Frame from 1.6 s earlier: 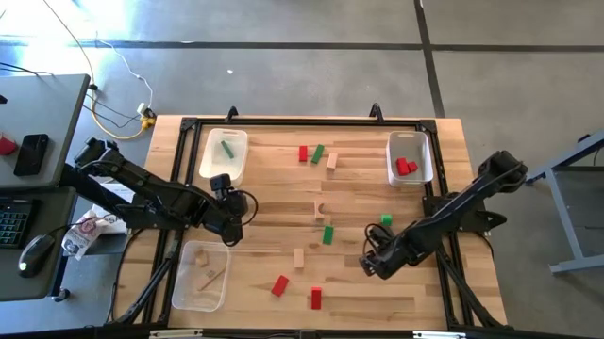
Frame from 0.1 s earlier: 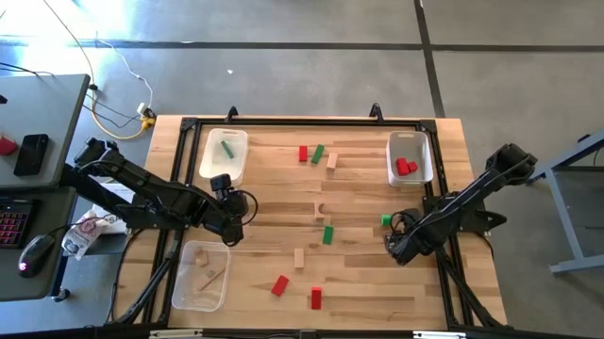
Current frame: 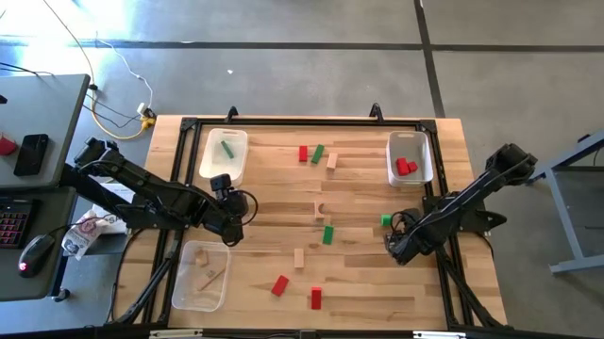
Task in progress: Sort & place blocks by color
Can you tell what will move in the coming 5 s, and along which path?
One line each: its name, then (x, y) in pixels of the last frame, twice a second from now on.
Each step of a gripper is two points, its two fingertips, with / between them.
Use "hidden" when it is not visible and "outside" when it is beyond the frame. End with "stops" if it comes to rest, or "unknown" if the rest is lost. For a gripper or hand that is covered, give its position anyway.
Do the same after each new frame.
small green cube: hidden hidden hidden (370, 229) (352, 224) (329, 219) (318, 214) (312, 207) (311, 206) (311, 202) (308, 199)
robot's left gripper: (244, 199)/(247, 212) (245, 199)/(248, 212) (249, 201)/(252, 214) (273, 201)/(274, 215) (286, 200)/(286, 214) (298, 205)/(298, 219) (307, 205)/(307, 219) (308, 203)/(308, 217) (306, 196)/(308, 211) stops
robot's right gripper: (401, 241)/(414, 239) (408, 241)/(413, 240) (385, 236)/(390, 235) (371, 230)/(375, 227) (351, 226)/(355, 222) (329, 221)/(331, 216) (319, 215)/(321, 210) (314, 208)/(315, 203) (313, 208)/(314, 203) (312, 204)/(313, 198) (310, 199)/(311, 194)

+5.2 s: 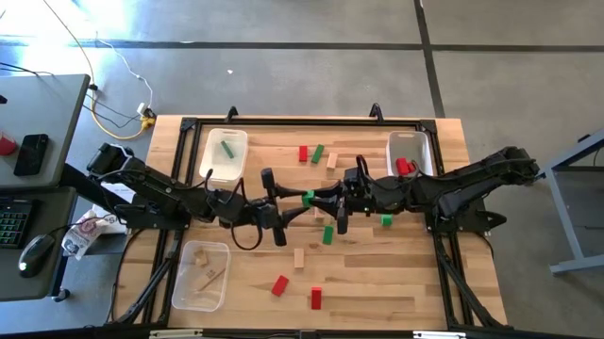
small green cube: (308, 199) (308, 199) (297, 190) (286, 180) hidden hidden hidden hidden hidden hidden hidden
robot's left gripper: (308, 194)/(310, 207) (308, 197)/(310, 206) (298, 185)/(299, 192) (277, 170)/(279, 176) (251, 154)/(254, 160) (233, 154)/(237, 159) (226, 154)/(229, 160) (224, 156)/(228, 162) (222, 156)/(228, 165) (226, 152)/(232, 162) (240, 152)/(246, 163)
robot's right gripper: (310, 199)/(311, 194) (310, 201)/(312, 193) (310, 201)/(315, 189) (315, 205)/(320, 193) (316, 206)/(322, 193) (317, 203)/(322, 191) (317, 202)/(323, 190) (317, 203)/(323, 191) (321, 206)/(328, 195) (321, 200)/(328, 189) (315, 193)/(321, 181)

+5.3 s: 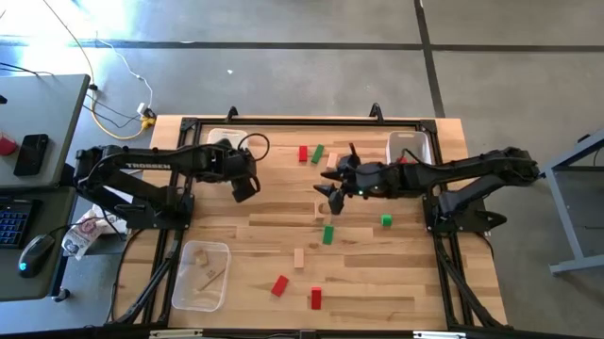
natural wood arch block: (319, 211) (319, 211) hidden hidden hidden hidden hidden hidden hidden (285, 213) (283, 205)
robot's left gripper: (242, 165)/(247, 176) (243, 169)/(248, 180) (243, 168)/(248, 179) (244, 168)/(249, 179) (244, 167)/(249, 179) (244, 167)/(249, 179) (245, 168)/(249, 179) (245, 168)/(250, 180) (244, 174)/(251, 184) (261, 190)/(267, 198) (277, 190)/(282, 197)
robot's right gripper: (314, 187)/(320, 176) (309, 190)/(316, 179) (312, 202)/(322, 194) (313, 206)/(324, 200) (314, 211)/(325, 205) (314, 213)/(323, 208) (315, 213)/(316, 213) (310, 219)/(310, 218) (302, 219)/(303, 217) (289, 220)/(290, 218) (289, 212)/(289, 210)

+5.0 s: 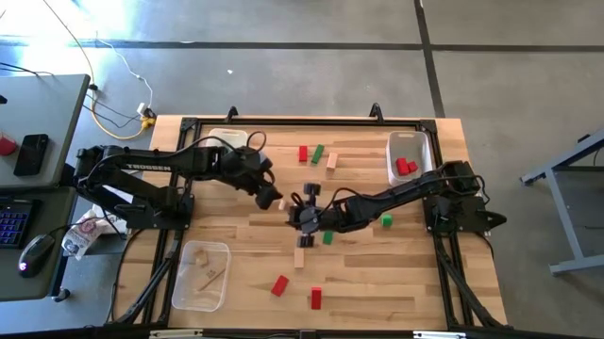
robot's left gripper: (277, 190)/(282, 197) (279, 189)/(284, 195) (279, 189)/(284, 195) (280, 189)/(283, 193) (280, 195)/(282, 200) (268, 209)/(270, 214) (244, 232)/(246, 238) (212, 240)/(215, 245) (203, 249)/(206, 255) (198, 255)/(201, 262) (197, 253)/(201, 265)
robot's right gripper: (289, 212)/(289, 210) (286, 202)/(287, 200) (283, 198)/(283, 196) (283, 198)/(283, 196) (281, 205)/(283, 198) (282, 224)/(285, 209) (287, 230)/(292, 215) (294, 231)/(300, 217) (296, 227)/(302, 213) (295, 222)/(301, 208) (295, 221)/(301, 208)

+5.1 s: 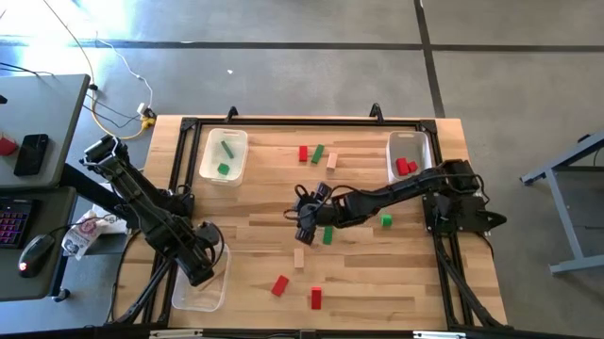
red rectangular block: (316, 299) (316, 299) (316, 299) (316, 299) (316, 299) (316, 299) (316, 299) (316, 299) (316, 299) (313, 296) (312, 281)
robot's left gripper: (197, 252)/(202, 265) (200, 249)/(204, 262) (220, 221)/(225, 235) (227, 210)/(233, 222) (227, 209)/(234, 220) stops
robot's right gripper: (295, 218)/(301, 205) (295, 206)/(301, 193) (298, 231)/(300, 217) (317, 267)/(308, 254) (324, 288)/(311, 279) (324, 298)/(310, 292) (325, 301)/(311, 295) (325, 298)/(311, 294) (322, 295)/(311, 292) (320, 294)/(313, 290) (313, 283)/(309, 277)

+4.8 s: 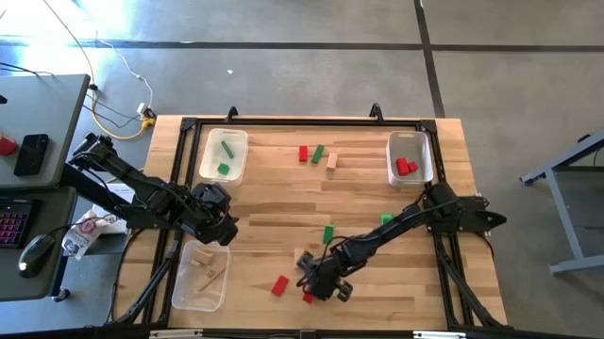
red rectangular block: (310, 293) (315, 263) (321, 233) (335, 204) (361, 178) (372, 163) hidden hidden hidden hidden hidden
robot's left gripper: (231, 209)/(238, 219) (233, 202)/(240, 214) (235, 194)/(241, 207) (236, 185)/(243, 198) (236, 172)/(245, 185) (236, 170)/(244, 182) (236, 171)/(244, 183) (237, 171)/(245, 183) (238, 171)/(246, 184) (238, 178)/(246, 190) (238, 178)/(246, 190)
robot's right gripper: (316, 289)/(310, 284) (312, 273)/(309, 265) (320, 244)/(320, 237) (339, 209)/(342, 202) (368, 182)/(373, 177) (374, 166)/(379, 162) (381, 154)/(387, 150) (411, 156)/(417, 153) (416, 160)/(423, 159) (403, 161)/(411, 160) (402, 162)/(413, 160)

